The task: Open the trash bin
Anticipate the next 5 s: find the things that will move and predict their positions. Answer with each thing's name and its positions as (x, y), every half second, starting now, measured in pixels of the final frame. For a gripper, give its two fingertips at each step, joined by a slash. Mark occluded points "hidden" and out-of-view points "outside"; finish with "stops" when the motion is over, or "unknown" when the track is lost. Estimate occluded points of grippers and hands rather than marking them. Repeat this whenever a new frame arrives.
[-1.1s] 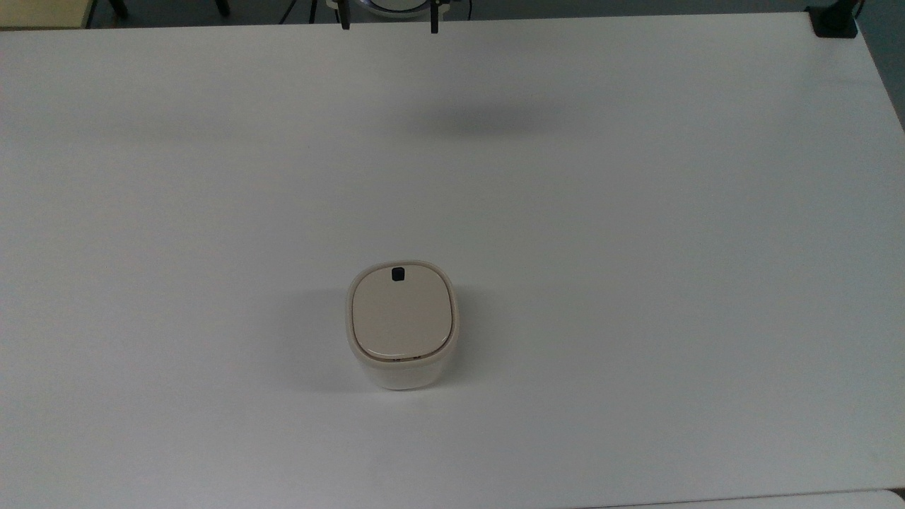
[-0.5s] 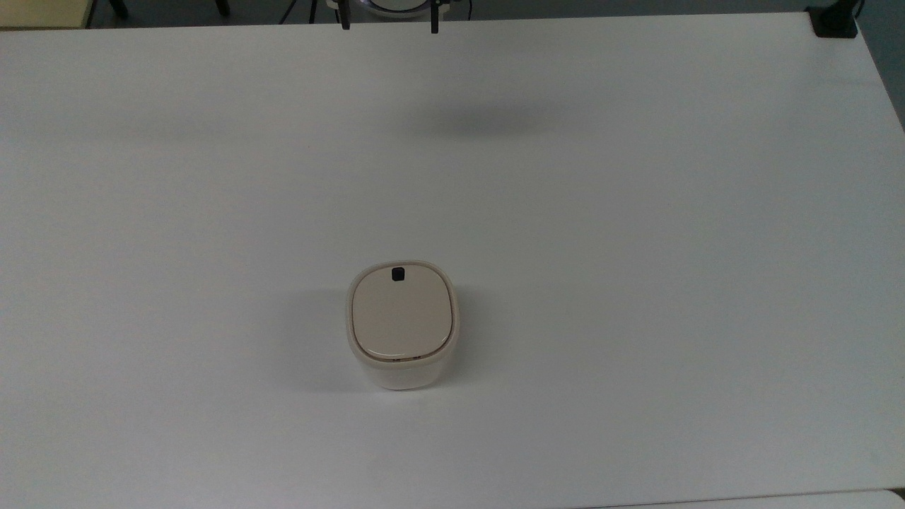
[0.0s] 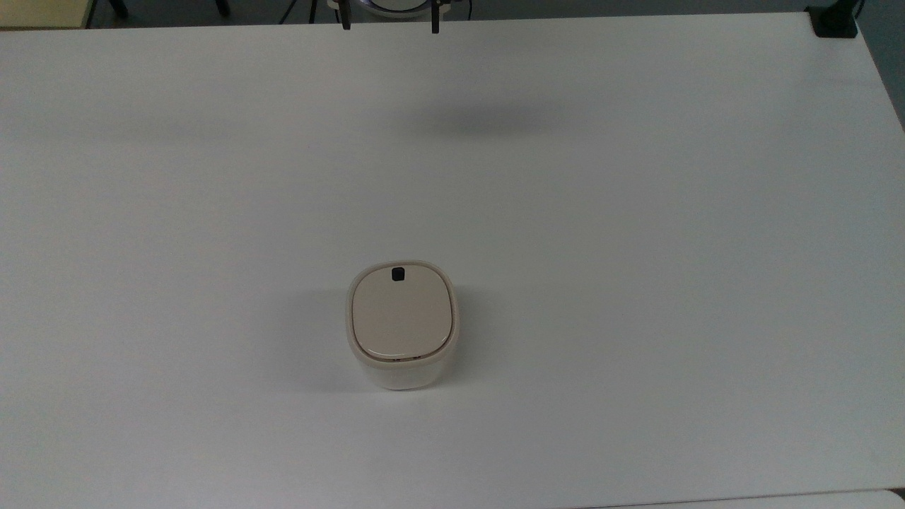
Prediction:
gripper: (352, 30)/(431, 33) (352, 30)/(431, 33) (352, 30)/(430, 33) (352, 30)/(430, 33) (352, 30)/(430, 34) (352, 31)/(430, 34) (354, 37)/(428, 37) (381, 81)/(411, 82) (405, 143)/(405, 144) (396, 234)/(397, 234) (387, 264)/(388, 265)

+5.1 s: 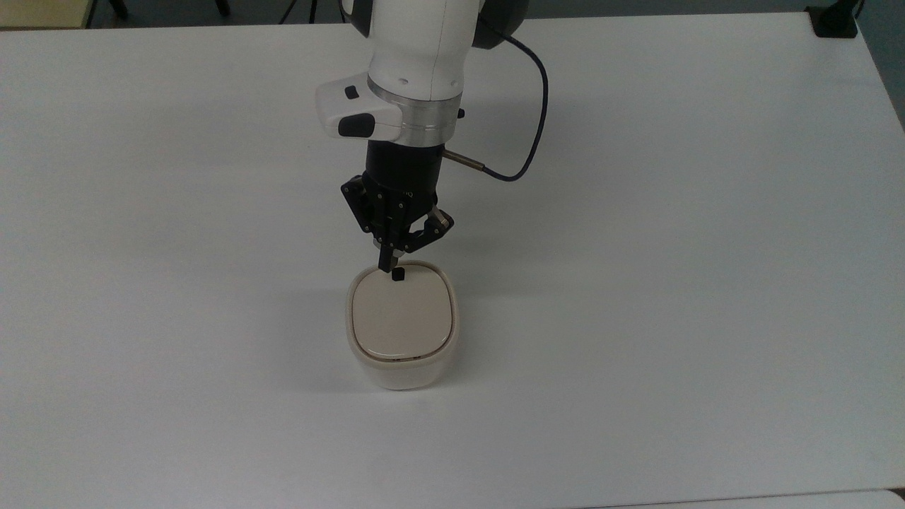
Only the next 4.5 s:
gripper: (388, 267)/(388, 267) (388, 277)/(388, 277) (388, 279)/(389, 279) (382, 273)/(383, 273) (356, 214)/(356, 214) (376, 127)/(377, 128) (380, 51)/(382, 52) (345, 33)/(356, 34) (323, 36)/(379, 37) (311, 30)/(390, 31)

